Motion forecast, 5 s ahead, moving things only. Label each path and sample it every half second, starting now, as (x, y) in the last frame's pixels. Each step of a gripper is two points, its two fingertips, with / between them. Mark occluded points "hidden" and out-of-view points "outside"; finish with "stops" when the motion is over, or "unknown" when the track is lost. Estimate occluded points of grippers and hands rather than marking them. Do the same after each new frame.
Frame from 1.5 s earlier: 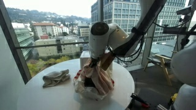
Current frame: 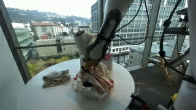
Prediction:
peach cloth: (97, 79) (97, 80) (97, 80) (96, 80) (95, 80) (95, 79) (94, 78) (95, 75) (94, 77) stops
gripper: (94, 69)/(89, 72) (99, 62)/(90, 67) (101, 62)/(92, 68) (105, 78)/(97, 85) (105, 81)/(99, 88) (104, 82)/(102, 86) (100, 81)/(100, 82) (92, 65)/(91, 65) (91, 69)/(90, 70) (92, 81)/(92, 82) (93, 80)/(90, 82)

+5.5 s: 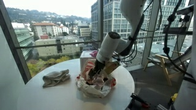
gripper: (98, 74)/(91, 79) (99, 59)/(92, 62) (106, 50)/(97, 52) (107, 49)/(99, 50) (106, 51)/(98, 52) (103, 52)/(96, 54) (101, 55)/(96, 56) (100, 55)/(98, 55) (101, 49)/(100, 49) (102, 47)/(101, 47) (100, 46)/(98, 46)

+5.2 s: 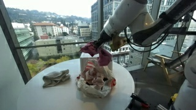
pink cloth: (98, 54) (97, 66) (97, 75) (96, 69) (96, 67) (97, 70) (98, 72) (100, 73) stops
gripper: (97, 48)/(95, 48) (97, 62)/(95, 63) (97, 74)/(95, 75) (94, 71)/(93, 73) (95, 63)/(94, 64) (97, 72)/(96, 73) (97, 77)/(96, 78) (98, 76)/(96, 78) (105, 75)/(98, 80) (106, 68)/(99, 74) (103, 71)/(98, 79)

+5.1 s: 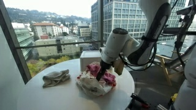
gripper: (102, 72)/(98, 80) (99, 76)/(96, 86) (98, 76)/(96, 87) (97, 79)/(94, 90) (97, 83)/(94, 93) (91, 79)/(89, 84) (92, 87)/(91, 88) (96, 101)/(96, 102) (96, 101)/(96, 102) (90, 77)/(90, 78) (89, 60)/(88, 60)

